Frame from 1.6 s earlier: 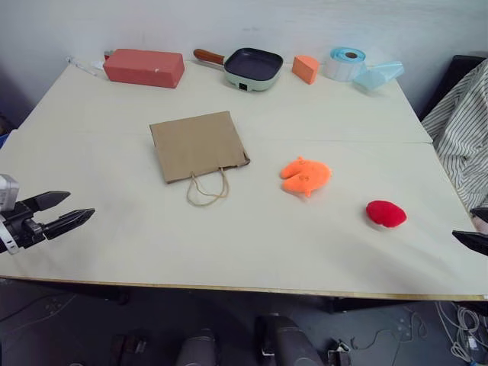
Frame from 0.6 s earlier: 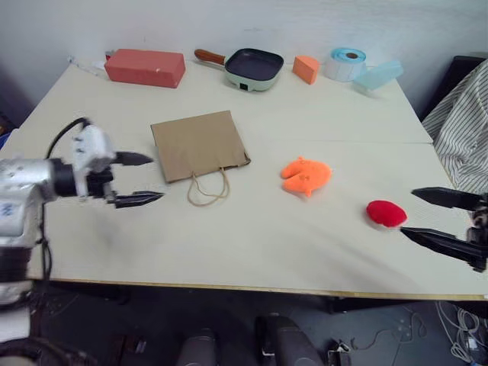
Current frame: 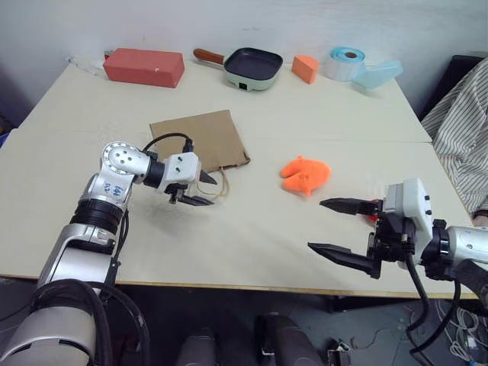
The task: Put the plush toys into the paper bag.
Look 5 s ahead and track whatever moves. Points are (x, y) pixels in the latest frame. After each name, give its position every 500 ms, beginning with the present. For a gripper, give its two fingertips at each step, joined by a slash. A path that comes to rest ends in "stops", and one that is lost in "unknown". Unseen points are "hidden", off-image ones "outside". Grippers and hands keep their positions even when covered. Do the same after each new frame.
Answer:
brown paper bag: (199, 147) (212, 157) (228, 169) (239, 178) (237, 181) (230, 195) (231, 191) (233, 187) (231, 185) (234, 184) (240, 186)
orange plush toy: (307, 176) (304, 174) (303, 173) (302, 173) (300, 172) (296, 170) (294, 170) (294, 170) (294, 170) (297, 170) (300, 171)
red plush toy: (386, 213) (385, 211) (384, 210) (382, 209) (379, 207) (374, 204) (373, 204) (373, 204) (373, 204) (376, 205) (379, 207)
left gripper: (218, 184)/(215, 204) (232, 166)/(231, 176) (250, 151)/(249, 154) (265, 132)/(265, 135) (273, 101)/(273, 104) (287, 134)/(287, 137) (286, 127)/(286, 130) (278, 104)/(279, 107) (265, 93)/(265, 96) (245, 98)/(245, 101) (239, 118)/(239, 121)
right gripper: (319, 203)/(307, 244) (308, 191)/(294, 227) (285, 184)/(273, 207) (244, 188)/(242, 193) (225, 183)/(223, 188) (215, 203)/(217, 210) (200, 189)/(200, 197) (198, 182)/(197, 191) (194, 185)/(193, 194) (216, 194)/(215, 199) (298, 207)/(290, 214)

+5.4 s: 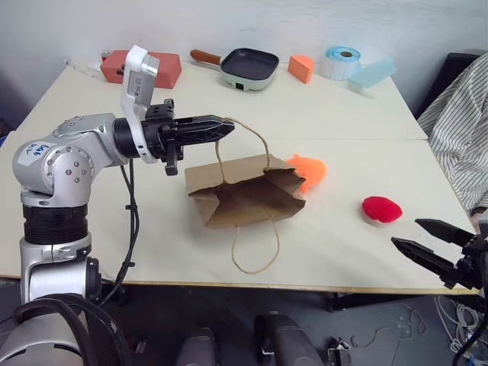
brown paper bag: (244, 191) (242, 191) (243, 188) (241, 185) (238, 181) (236, 181) (238, 181) (236, 183) (239, 182) (234, 181) (252, 174)
orange plush toy: (303, 172) (300, 171) (307, 163) (290, 170) (273, 177) (257, 188) (260, 187) (252, 190) (254, 190) (250, 190) (258, 181)
red plush toy: (382, 209) (379, 207) (379, 207) (380, 207) (380, 207) (380, 206) (385, 209) (381, 209) (384, 217) (267, 188) (235, 178)
left gripper: (234, 124)/(235, 127) (241, 127)/(241, 130) (243, 124)/(244, 127) (255, 124)/(255, 127) (266, 124)/(266, 127) (271, 123)/(271, 126) (264, 123)/(264, 126) (266, 124)/(266, 127) (263, 124)/(263, 127) (272, 124)/(272, 127) (279, 108)/(279, 111)
right gripper: (415, 220)/(391, 239) (335, 151)/(312, 161) (307, 158)/(301, 164) (288, 164)/(283, 170) (269, 171)/(265, 177) (291, 187)/(281, 194) (387, 205)/(363, 216) (435, 208)/(398, 212) (386, 211)/(372, 213) (253, 178)/(246, 183) (227, 175)/(223, 182)

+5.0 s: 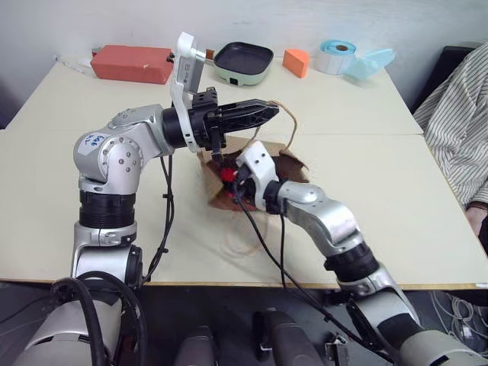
brown paper bag: (252, 174) (262, 166) (269, 171) (273, 174) (273, 175) (275, 177) (279, 181) (284, 185) (285, 186) (282, 185) (280, 183)
orange plush toy: (258, 181) (268, 178) (275, 184) (279, 187) (280, 189) (283, 189) (286, 186) (289, 183) stops
red plush toy: (235, 178) (234, 183) (246, 188) (250, 191) (251, 191) (255, 191) (261, 193) (267, 196) (268, 196) (267, 194) hidden
left gripper: (279, 108)/(279, 111) (276, 110)/(276, 113) (274, 117)/(274, 120) (274, 122)/(274, 125) (271, 120)/(271, 123) (261, 113)/(262, 119) (246, 106)/(250, 119) (232, 98)/(237, 118) (220, 138)/(228, 166) (245, 187)/(256, 220) (259, 185)/(271, 214)
right gripper: (227, 175)/(223, 182) (225, 169)/(213, 185) (260, 191)/(250, 219) (263, 224)/(260, 253) (256, 236)/(256, 250) (274, 222)/(273, 229) (302, 189)/(299, 206) (329, 156)/(324, 183) (330, 172)/(325, 192) (277, 215)/(277, 218) (266, 213)/(266, 216)

